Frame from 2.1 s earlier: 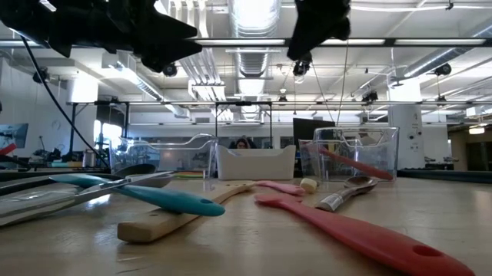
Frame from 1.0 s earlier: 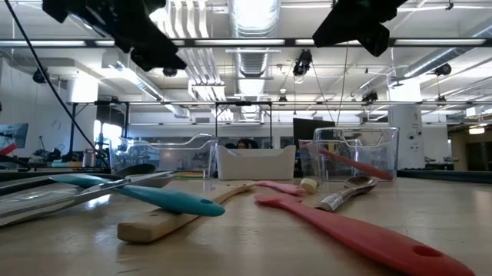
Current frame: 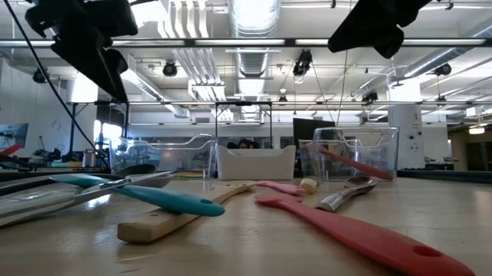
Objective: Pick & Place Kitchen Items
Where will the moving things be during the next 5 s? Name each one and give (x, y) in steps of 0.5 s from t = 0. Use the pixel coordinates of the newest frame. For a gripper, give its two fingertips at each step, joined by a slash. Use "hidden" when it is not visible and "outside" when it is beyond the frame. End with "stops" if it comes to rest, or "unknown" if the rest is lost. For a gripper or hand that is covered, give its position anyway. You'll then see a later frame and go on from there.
robot's left gripper: (126, 88)/(115, 77) (88, 100)/(75, 83) (66, 154)/(74, 139) (67, 155)/(78, 136) (72, 152)/(85, 130) (80, 147)/(93, 123) (77, 147)/(90, 124) (74, 148)/(86, 124) (80, 158)/(97, 139) (88, 176)/(107, 160) (94, 200)/(115, 189)
robot's right gripper: (330, 46)/(330, 49) (329, 48)/(329, 51) (334, 53)/(335, 56) (334, 53)/(334, 56) (334, 53)/(334, 56) (336, 55)/(336, 58) (337, 57)/(338, 60) (364, 52)/(364, 55) (359, 50)/(359, 53) (356, 50)/(356, 53) (355, 50)/(355, 53)

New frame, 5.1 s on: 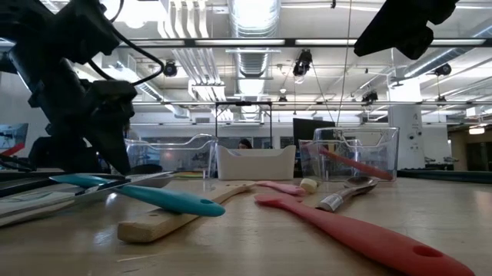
black serving spoon: (78, 179) (77, 178) (88, 168) (97, 145) (113, 81) (140, 38) (164, 24) (179, 24) (187, 23) (195, 21) (292, 27)
robot's left gripper: (94, 202)/(116, 192) (85, 202)/(99, 199) (79, 200)/(82, 200) (116, 149)/(117, 148) (159, 64)/(159, 63) outside outside outside outside outside outside
robot's right gripper: (355, 50)/(355, 53) (355, 50)/(355, 53) (355, 50)/(355, 53) (355, 50)/(355, 53) (353, 50)/(353, 52) outside outside outside outside outside (280, 9)/(280, 9)

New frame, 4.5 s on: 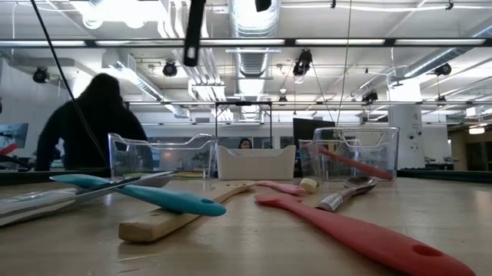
black serving spoon: (195, 21) (292, 27) (314, 54) (316, 96) (321, 125) (326, 137) (329, 145) (332, 153) stops
robot's left gripper: outside outside outside outside outside outside outside outside (170, 54)/(167, 33) (146, 99)/(144, 80) (123, 125)/(121, 107)
robot's right gripper: outside (280, 9)/(280, 9) (311, 63)/(312, 63) (312, 107)/(313, 107) (319, 137)/(319, 137) (323, 148)/(323, 149) (320, 147)/(325, 148) (315, 119)/(321, 121) (306, 59)/(309, 65) (316, 13)/(316, 21) outside

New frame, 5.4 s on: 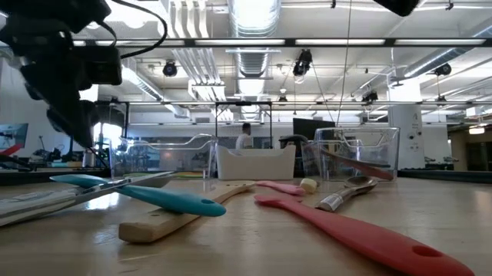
brown wooden spoon: (347, 193) (347, 193) (347, 193) (347, 193) (347, 193) (347, 193) (347, 193) (347, 193) (347, 193) (348, 194) (360, 195)
robot's left gripper: (91, 130)/(84, 108) (65, 127)/(50, 102) (46, 125)/(28, 95) (31, 153)/(15, 130) (26, 162)/(11, 142) (26, 162)/(9, 142) (25, 162)/(10, 142) (58, 159)/(45, 145) (93, 141)/(80, 130) (100, 138)/(87, 127) (98, 138)/(85, 127)
robot's right gripper: outside (356, 6)/(354, 19) (340, 15)/(339, 28) (351, 58)/(354, 68) (316, 81)/(322, 89) (309, 87)/(315, 93) (301, 90)/(307, 97) (336, 117)/(349, 124) (356, 168)/(383, 176) (327, 174)/(357, 183) (351, 213)/(381, 216)

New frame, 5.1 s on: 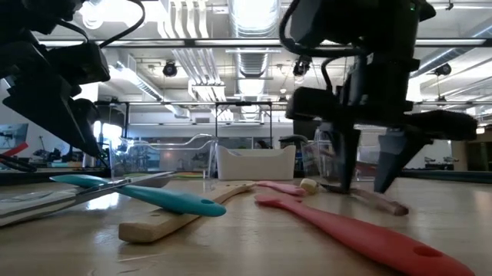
brown wooden spoon: (363, 195) (388, 193) (409, 190) (417, 188) (422, 174) (385, 149) (348, 125) (330, 118) (339, 139) (347, 159) (347, 159)
robot's right gripper: (362, 210)/(392, 212) (383, 188)/(409, 187) (397, 202)/(422, 202) (430, 218)/(433, 218) (435, 162)/(436, 162) (384, 74)/(385, 74) (336, 78)/(336, 78) (335, 127)/(335, 127) (343, 155)/(343, 155) (327, 142)/(333, 142) (314, 95)/(323, 98)

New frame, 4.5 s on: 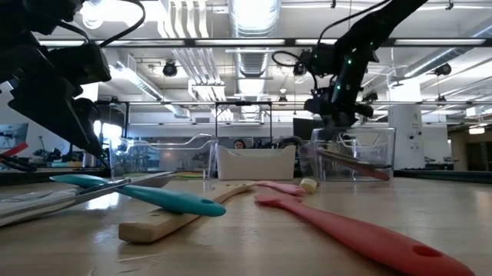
robot's left gripper: (101, 138)/(89, 128) (101, 138)/(89, 126) (101, 137)/(89, 126) (99, 138)/(87, 126) (99, 137)/(87, 125) (104, 125)/(89, 105) (127, 100)/(111, 65) (150, 128)/(141, 92) (155, 163)/(148, 128) (157, 173)/(150, 136) (157, 162)/(145, 117)
robot's right gripper: (327, 142)/(333, 142) (314, 95)/(323, 98) (300, 65)/(309, 71) (294, 81)/(306, 87) (236, 78)/(249, 92) (246, 119)/(259, 130) (341, 79)/(350, 86) (361, 84)/(370, 91) stops

